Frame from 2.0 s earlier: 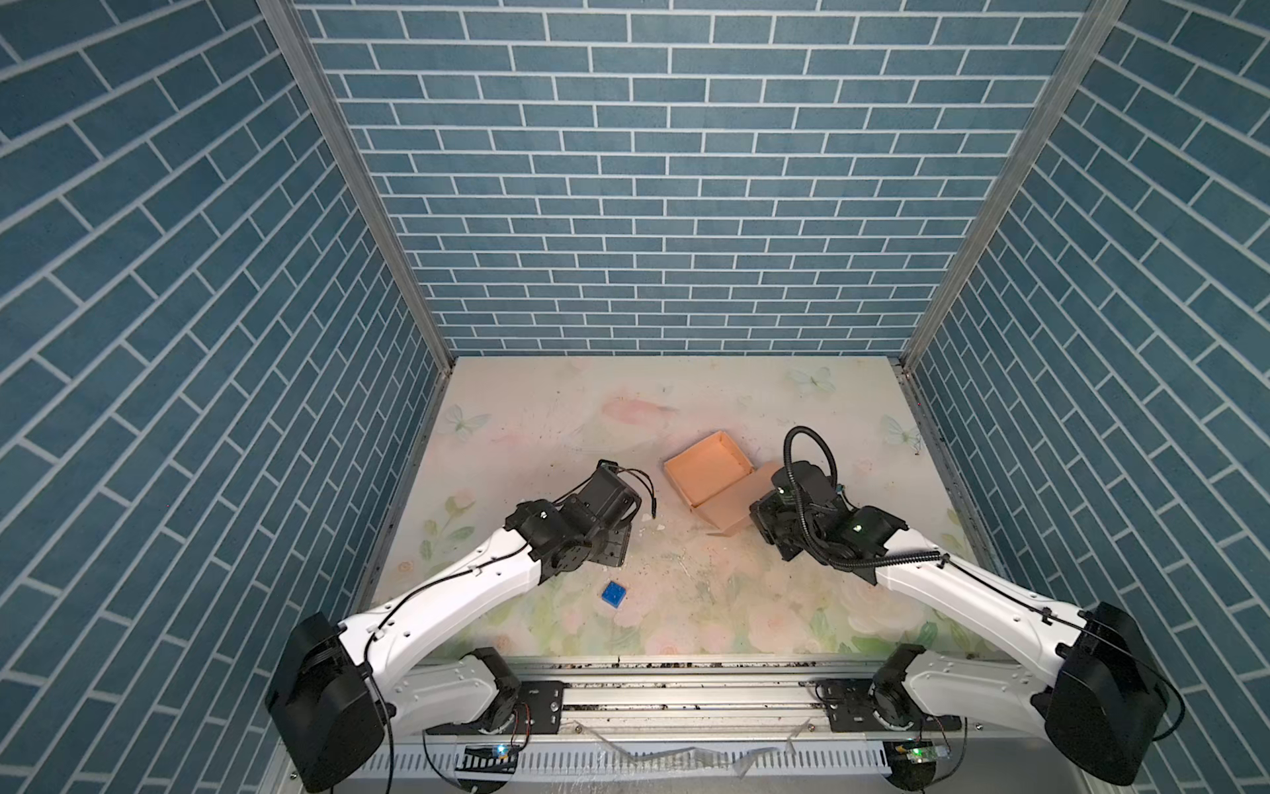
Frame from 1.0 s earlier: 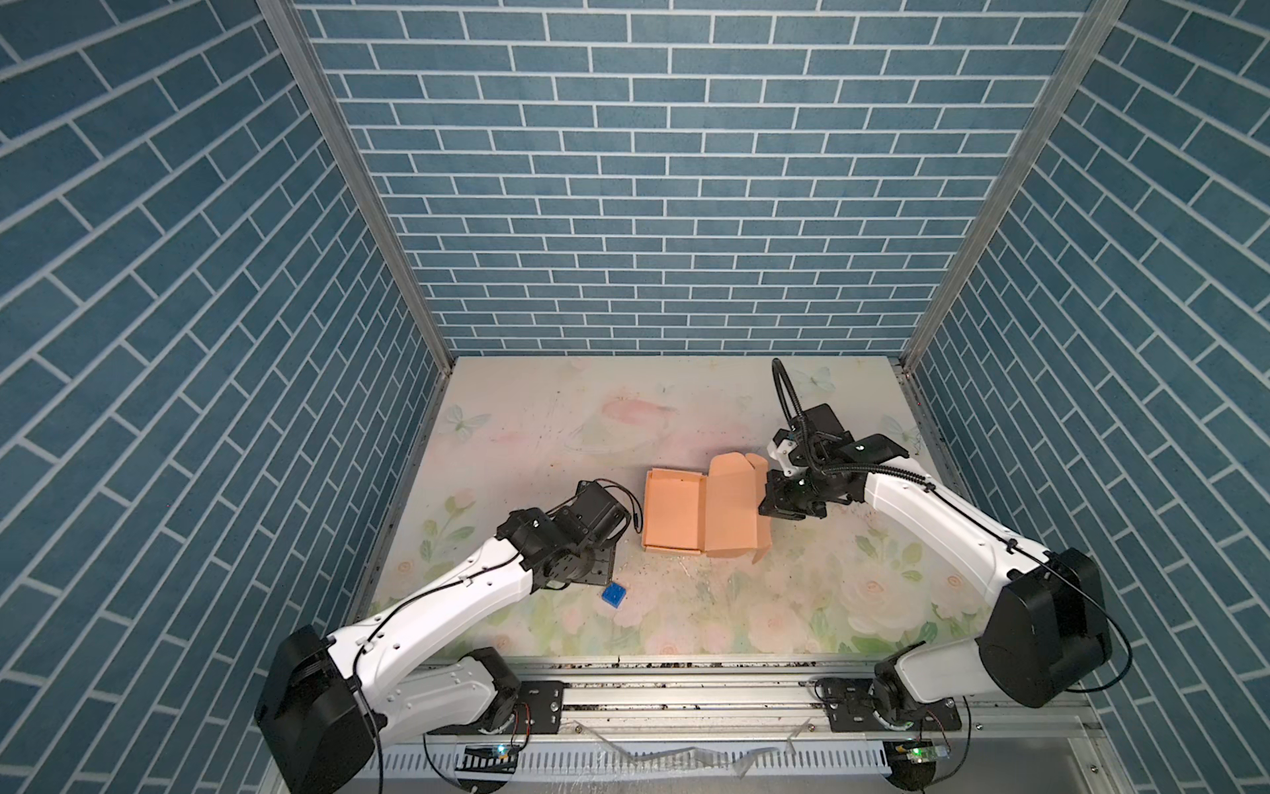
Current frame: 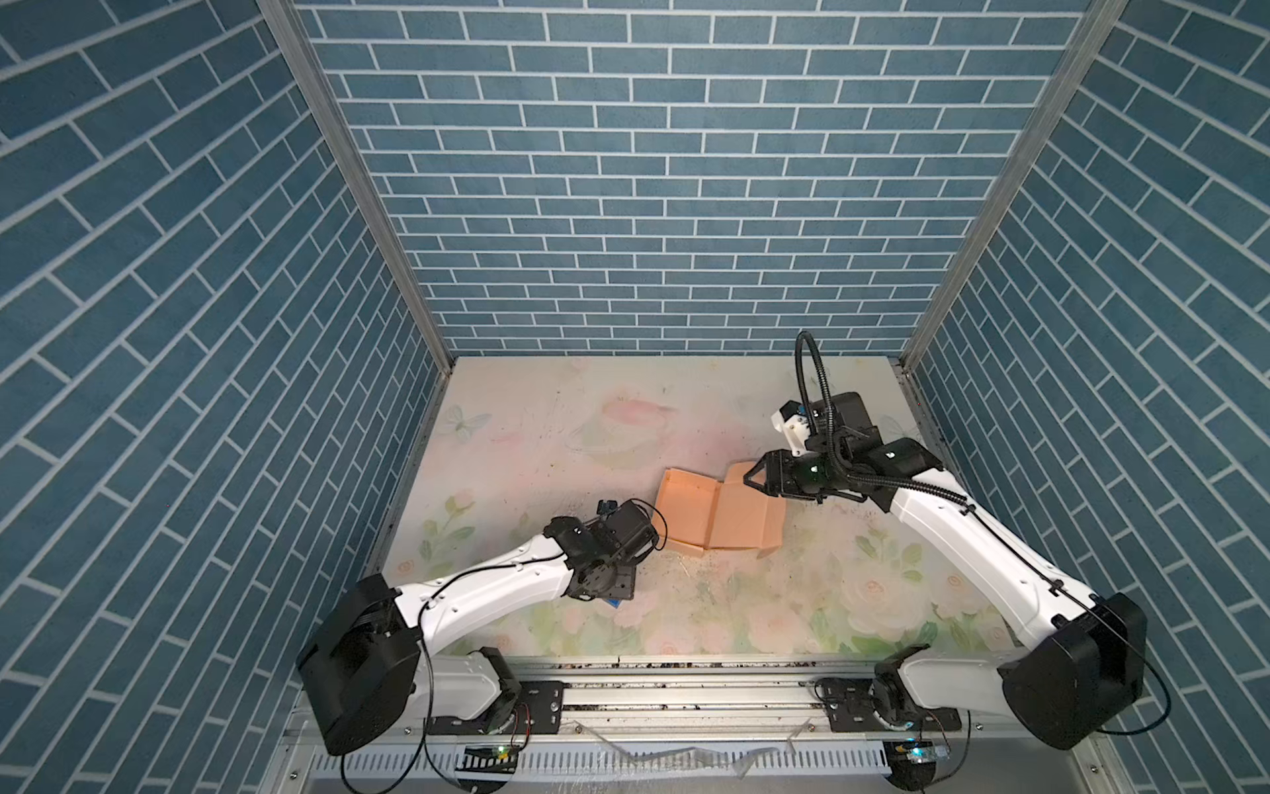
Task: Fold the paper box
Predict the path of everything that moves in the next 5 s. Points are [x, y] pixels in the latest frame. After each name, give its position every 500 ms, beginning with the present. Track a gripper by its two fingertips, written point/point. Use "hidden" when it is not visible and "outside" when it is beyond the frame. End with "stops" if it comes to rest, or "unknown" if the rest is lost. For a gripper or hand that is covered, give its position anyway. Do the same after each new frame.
small blue block: [613, 594] hidden hidden hidden hidden hidden hidden [701, 522] [698, 522] [697, 525] [701, 533]
robot's left gripper: [592, 580]/[625, 583] [597, 582]/[628, 591] [602, 591]/[630, 604] [608, 581]/[623, 588] [649, 520]/[665, 527] [676, 508]/[692, 516] [677, 510]/[697, 519] [667, 484]/[695, 494] [638, 500]/[666, 509] [639, 484]/[667, 494] [667, 464]/[692, 477]
robot's right gripper: [746, 479]/[766, 482] [747, 478]/[770, 481] [747, 479]/[769, 481] [749, 478]/[771, 480] [756, 482]/[778, 484] [780, 480]/[804, 482] [788, 478]/[812, 481] [785, 492]/[810, 496] [767, 510]/[785, 515] [768, 506]/[768, 506] [765, 492]/[765, 492]

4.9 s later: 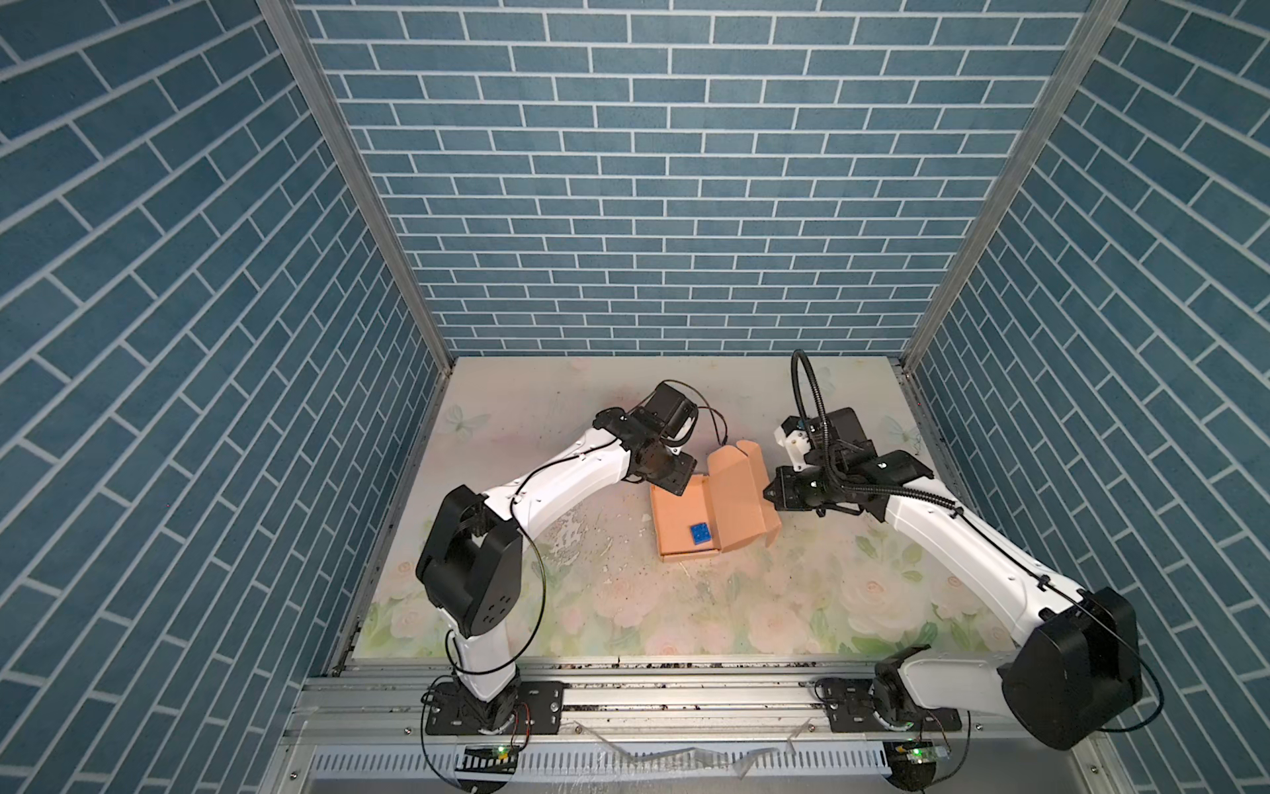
orange paper box: [712, 504] [712, 504] [712, 503] [712, 502] [712, 502] [711, 501] [710, 500] [710, 498] [709, 486] [707, 476] [708, 465]
small blue block: [701, 532] [704, 536] [706, 535] [707, 534] [707, 534] [707, 532] [707, 531] [707, 532] [718, 519] [722, 508] [724, 487]
robot's left gripper: [661, 468]/[687, 480] [690, 441]/[710, 455] [714, 437]/[728, 451] [719, 446]/[727, 455] [719, 447]/[726, 455] [719, 448]/[724, 455] [720, 451]/[723, 456] [720, 455]/[720, 455] [694, 439]/[695, 439] [673, 446]/[674, 446] [669, 439]/[670, 439]
robot's right gripper: [766, 494]/[767, 494] [762, 487]/[762, 487] [759, 483]/[759, 483] [759, 483]/[759, 483] [759, 482]/[759, 482] [758, 480]/[758, 480] [757, 479]/[757, 479] [756, 476]/[756, 476] [771, 449]/[793, 447] [770, 459]/[794, 458] [757, 457]/[778, 457]

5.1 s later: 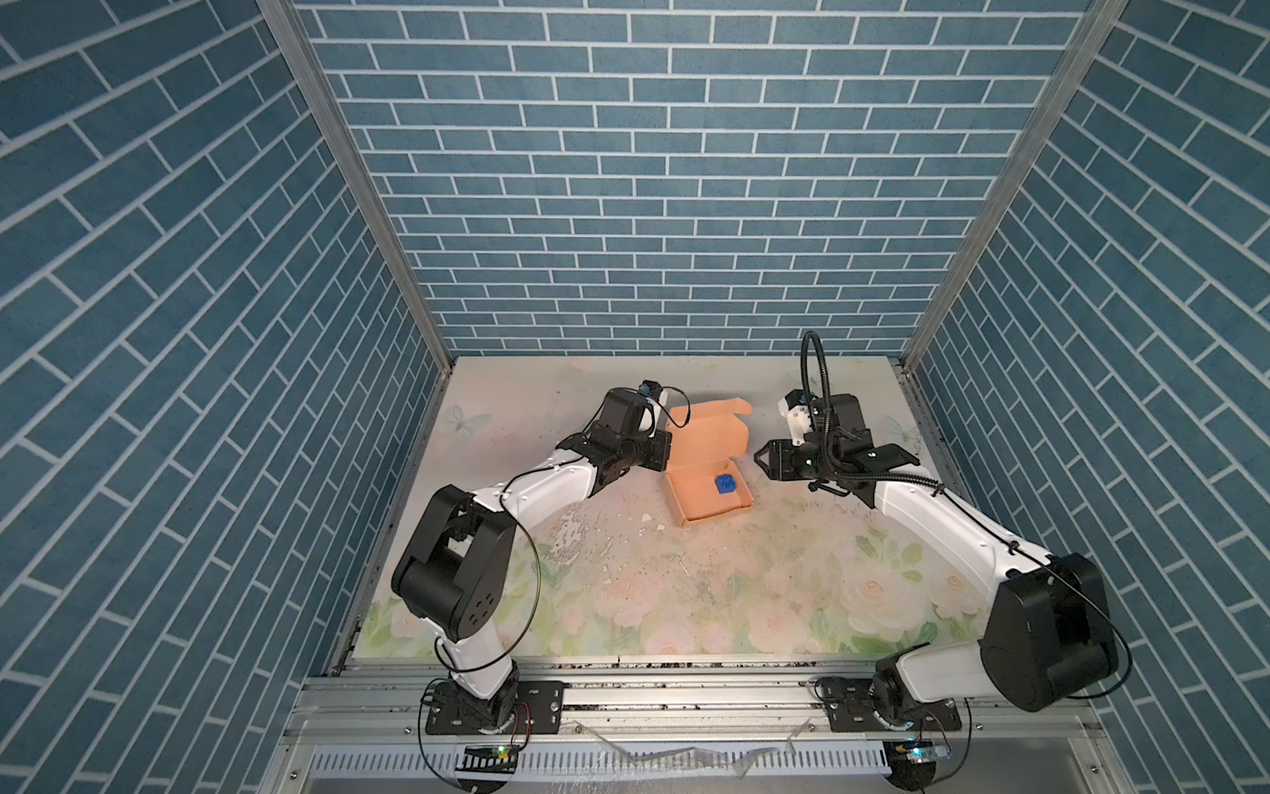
robot's left gripper: [668, 441]/[670, 442] [664, 447]/[670, 449] [662, 427]/[680, 433] [650, 432]/[668, 436] [644, 430]/[663, 433] [645, 417]/[666, 420] [649, 425]/[663, 426] [656, 426]/[659, 427] [662, 426]/[662, 426] stops
robot's right gripper: [755, 458]/[776, 457] [744, 442]/[763, 437] [740, 439]/[759, 432] [746, 433]/[765, 426] [746, 434]/[765, 426] [746, 439]/[765, 431] [746, 439]/[765, 431] [743, 438]/[762, 430] [742, 422]/[766, 416] [737, 424]/[761, 418] [740, 426]/[753, 422]

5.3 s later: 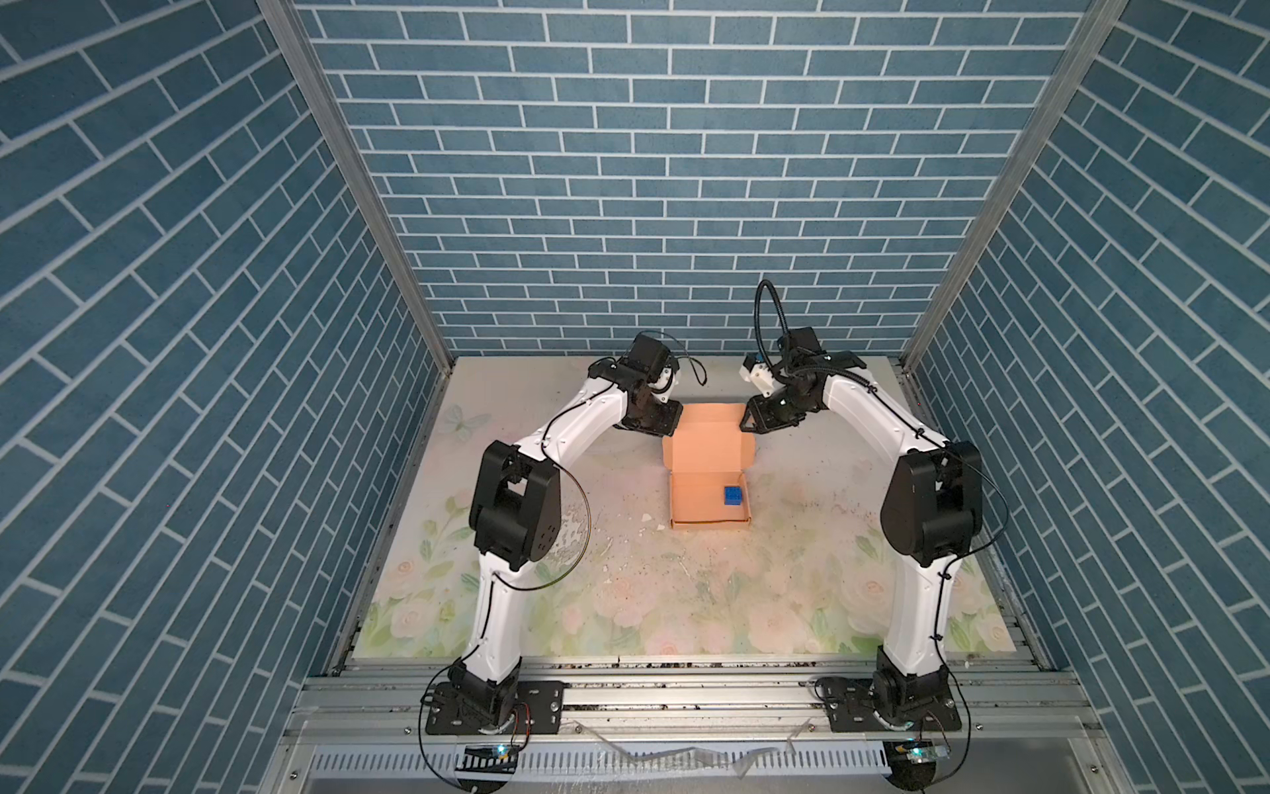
robot's left gripper: [671, 429]/[671, 429] [671, 427]/[671, 427] [668, 422]/[668, 422] [671, 422]/[672, 422] [670, 424]/[670, 424] [671, 424]/[671, 424] [673, 425]/[674, 425] [670, 426]/[670, 426] [671, 438]/[672, 439] [673, 447]/[673, 447] [672, 461]/[672, 461]
robot's right gripper: [740, 429]/[751, 426] [740, 436]/[745, 435] [742, 435]/[742, 435] [744, 435]/[745, 435] [747, 435]/[747, 435] [747, 433]/[747, 433] [748, 435]/[748, 435] [746, 434]/[746, 434] [747, 444]/[747, 444] [748, 455]/[748, 455] [747, 463]/[748, 463]

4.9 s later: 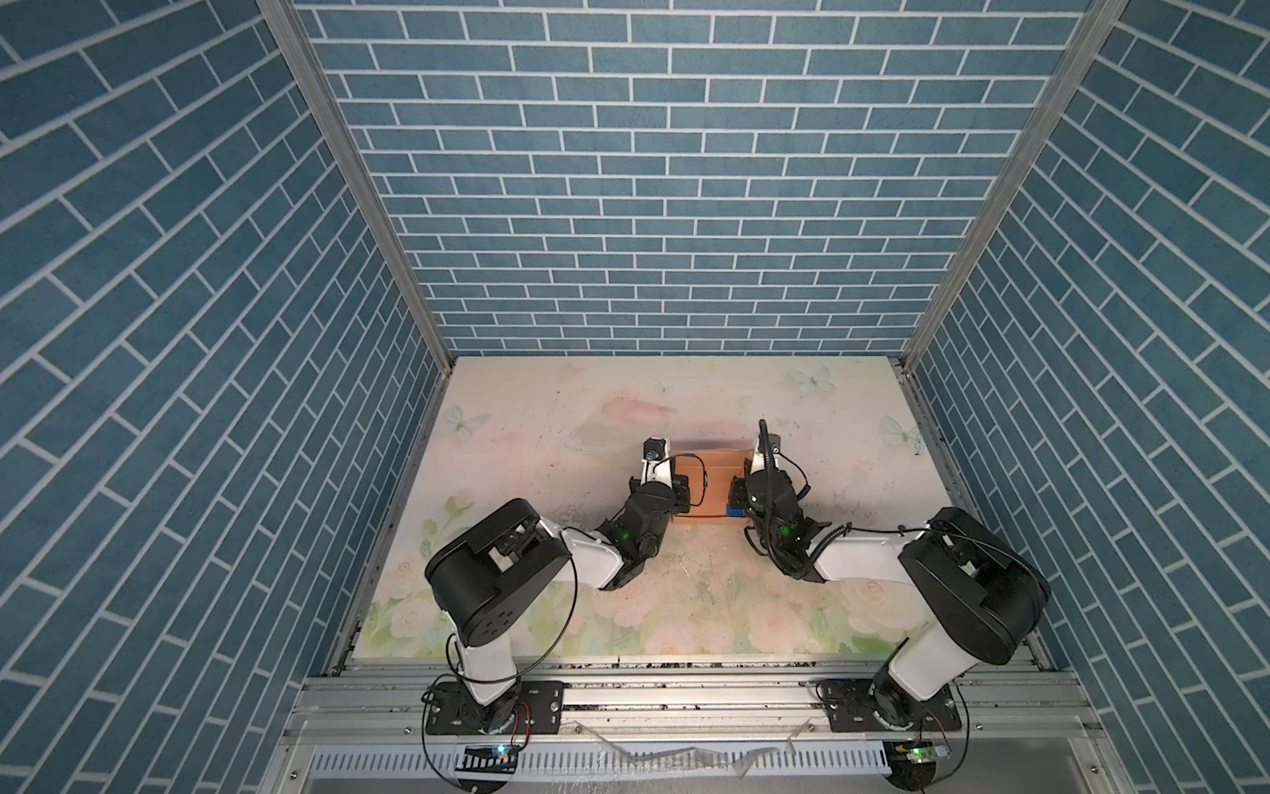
orange paper box: [710, 484] [710, 494] [714, 495] [716, 497] [716, 502] [711, 507] [687, 511] [672, 514] stops
small blue block: [736, 510] hidden [736, 518] [737, 518] [738, 518] [732, 519] [707, 520] [690, 521] stops
robot's left gripper: [673, 459]/[673, 459] [672, 474]/[673, 474] [674, 490]/[678, 490] [662, 503]/[676, 506] [607, 519]/[629, 520] [602, 517]/[625, 517] [593, 505]/[616, 504] [586, 505]/[610, 503] [598, 505]/[621, 504] [603, 472]/[627, 471] [647, 461]/[667, 464]
robot's right gripper: [748, 461]/[748, 461] [748, 470]/[748, 470] [755, 478]/[755, 478] [759, 483]/[759, 483] [755, 485]/[755, 485] [745, 489]/[746, 489] [715, 486]/[715, 486] [698, 520]/[716, 510] [698, 525]/[720, 511] [709, 521]/[732, 507] [735, 512]/[760, 503]

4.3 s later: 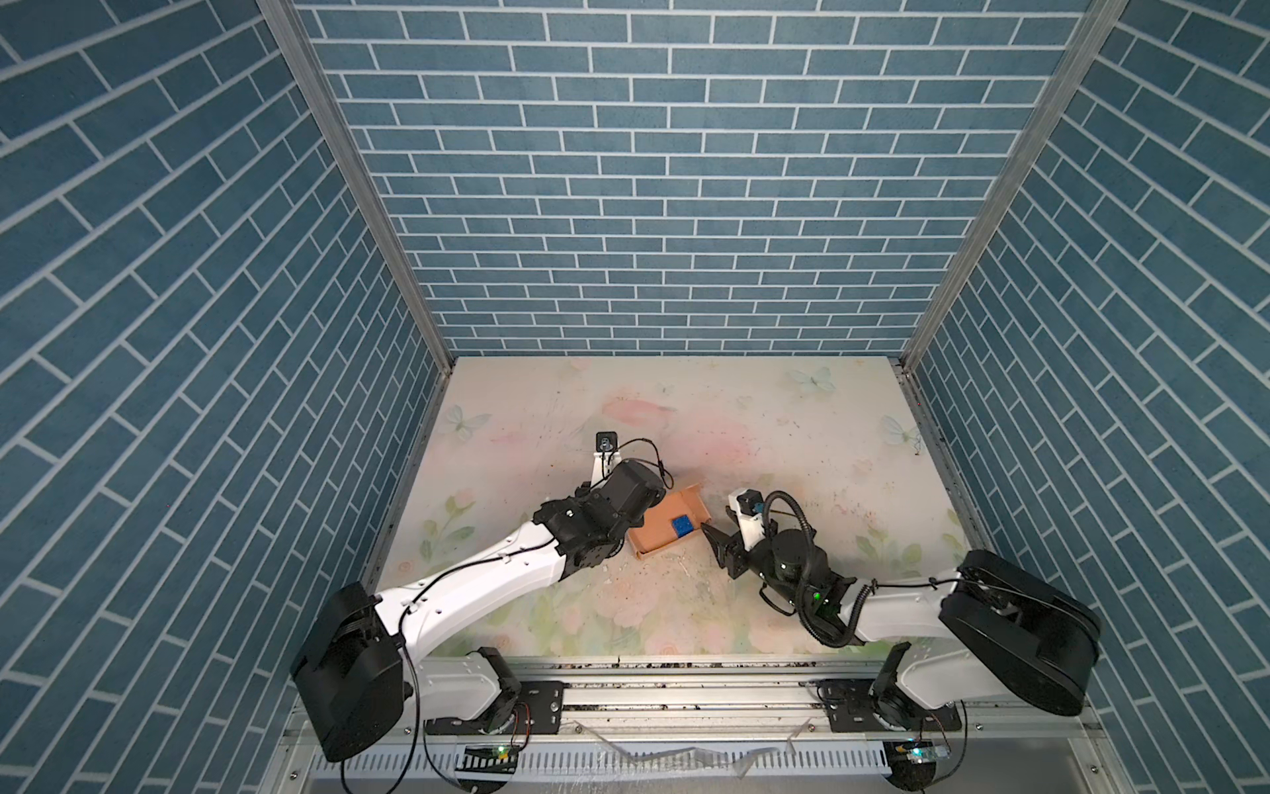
orange paper box: [667, 518] [668, 519] [669, 520] [670, 520] [671, 520] [674, 518] [675, 506] [683, 490] stops
robot's left gripper: [604, 487]/[627, 486] [628, 456]/[650, 458] [661, 479]/[681, 484] [660, 500]/[679, 504] [626, 497]/[649, 498] [587, 543]/[609, 541] [612, 512]/[633, 510] [623, 489]/[643, 488] [605, 505]/[627, 502] [635, 508]/[655, 505] [647, 518]/[666, 515]
robot's right gripper: [703, 525]/[725, 511] [723, 510]/[748, 498] [748, 516]/[773, 511] [746, 518]/[771, 513] [716, 500]/[741, 495] [714, 490]/[738, 488] [708, 498]/[730, 498] [721, 488]/[745, 489] [742, 486]/[771, 489] [730, 498]/[755, 501] [711, 508]/[731, 511]

